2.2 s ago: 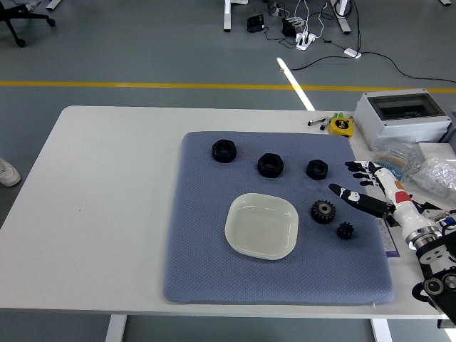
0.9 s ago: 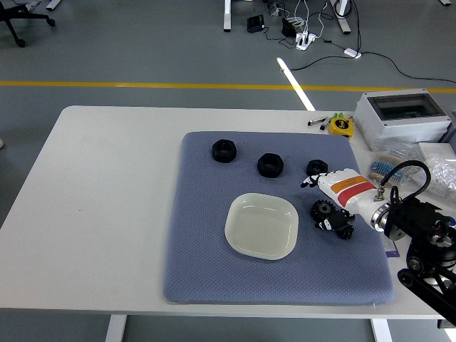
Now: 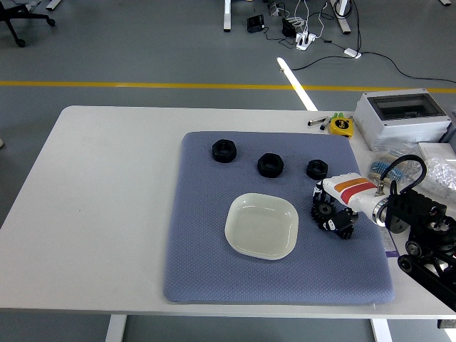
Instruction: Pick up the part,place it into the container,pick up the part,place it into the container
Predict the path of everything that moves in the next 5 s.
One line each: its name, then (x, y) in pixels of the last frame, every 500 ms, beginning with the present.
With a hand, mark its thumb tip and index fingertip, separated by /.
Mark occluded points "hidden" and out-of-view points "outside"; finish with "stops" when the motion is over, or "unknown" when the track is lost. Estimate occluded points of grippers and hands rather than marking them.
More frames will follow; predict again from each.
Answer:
large black gear: (323, 212) (324, 209) (307, 200) (283, 203) (265, 221) (263, 231) (261, 234) stops
five-fingered robot hand: (319, 226)/(316, 200) (320, 224)/(316, 198) (304, 215)/(299, 189) (283, 219)/(273, 192) (267, 237)/(252, 212) (268, 243)/(249, 219) (275, 229)/(255, 199) (300, 208)/(282, 168) (330, 228)/(316, 196) (339, 239)/(327, 207) (344, 241)/(337, 212)

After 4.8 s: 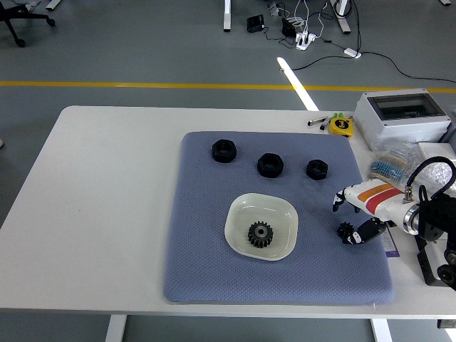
small black gear: (346, 231) (346, 231) (346, 231) (346, 231) (347, 232) (347, 233) (345, 234) (340, 233) (334, 226) (307, 217) (259, 209)
five-fingered robot hand: (343, 241)/(335, 210) (345, 241)/(340, 215) (343, 239)/(341, 218) (342, 239)/(342, 221) (343, 239)/(341, 222) (344, 242)/(341, 225) (340, 242)/(341, 226) (334, 237)/(341, 224) (327, 230)/(337, 217) (300, 221)/(310, 206) (252, 214)/(261, 198)

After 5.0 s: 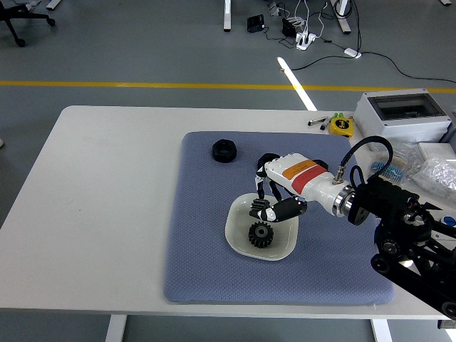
small black gear: (259, 209) (237, 237) stops
five-fingered robot hand: (252, 214)/(261, 198) (242, 231)/(244, 212) (246, 224)/(246, 204) (260, 183)/(266, 156) (287, 158)/(289, 131) (347, 137)/(330, 132) (372, 127)/(346, 128) (383, 124)/(356, 124) (380, 126)/(360, 124) (380, 130)/(363, 128) (382, 132)/(365, 131)

